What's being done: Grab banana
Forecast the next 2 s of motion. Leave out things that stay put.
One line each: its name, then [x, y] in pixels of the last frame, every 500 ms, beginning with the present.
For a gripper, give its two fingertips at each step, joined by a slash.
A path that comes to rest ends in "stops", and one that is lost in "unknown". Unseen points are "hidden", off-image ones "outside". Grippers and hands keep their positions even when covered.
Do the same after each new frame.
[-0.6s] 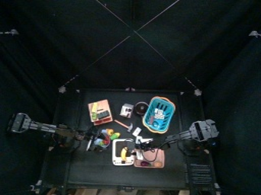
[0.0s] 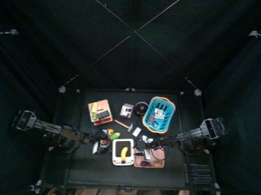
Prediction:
left gripper: [93, 153]/[98, 153] [105, 157]/[102, 150] [114, 160]/[106, 148] [116, 163]/[110, 151] [113, 164]/[111, 152]
right gripper: [134, 154]/[134, 147] [138, 154]/[137, 147] [141, 153]/[140, 147] stops

